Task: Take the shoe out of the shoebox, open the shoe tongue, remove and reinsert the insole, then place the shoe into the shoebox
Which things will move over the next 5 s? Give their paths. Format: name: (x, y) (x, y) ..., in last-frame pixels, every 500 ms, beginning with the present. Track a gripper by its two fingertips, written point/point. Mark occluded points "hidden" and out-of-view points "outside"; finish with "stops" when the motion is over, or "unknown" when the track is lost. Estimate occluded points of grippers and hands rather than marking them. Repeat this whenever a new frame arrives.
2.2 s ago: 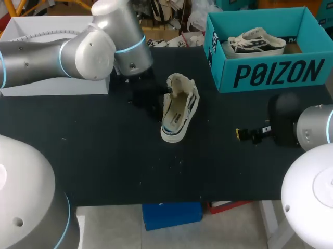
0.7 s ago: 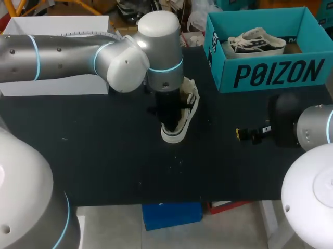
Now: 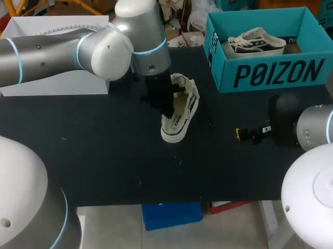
robot's left gripper: (173, 115)/(173, 115) (155, 90)/(155, 90) (154, 72)/(154, 72) (168, 66)/(168, 66) (173, 78)/(173, 78) (166, 78)/(166, 78) (180, 68)/(180, 68) (186, 84)/(186, 84) (184, 99)/(184, 99) (178, 86)/(178, 86) (172, 91)/(159, 92)

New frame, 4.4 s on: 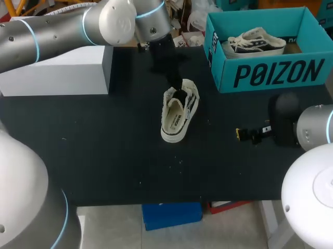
black and white canvas sneaker: (180, 108) (180, 108) (180, 108) (179, 108) (178, 107) (177, 90) (175, 88) (173, 86) (155, 63) (123, 43) (78, 40)
beige insole: (178, 112) (178, 112) (178, 112) (178, 111) (177, 110) (177, 93) (175, 92) (173, 90) (162, 72) hidden hidden
robot's left gripper: (183, 87)/(183, 87) (170, 89)/(159, 90) (175, 98)/(164, 98) (171, 105)/(160, 105) (169, 105)/(168, 105) (170, 87)/(169, 87) (165, 81)/(164, 82) (165, 81)/(164, 81) (150, 61)/(149, 61) (119, 44)/(118, 45) (80, 43)/(79, 44)

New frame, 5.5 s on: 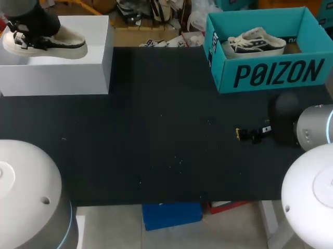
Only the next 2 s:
black and white canvas sneaker: (45, 43) (32, 47) (39, 54) (47, 61) (53, 66)
robot's left gripper: (46, 46)/(46, 47) (33, 51)/(33, 52) (44, 56)/(44, 56) (55, 60)/(54, 63) (59, 46)/(56, 54)

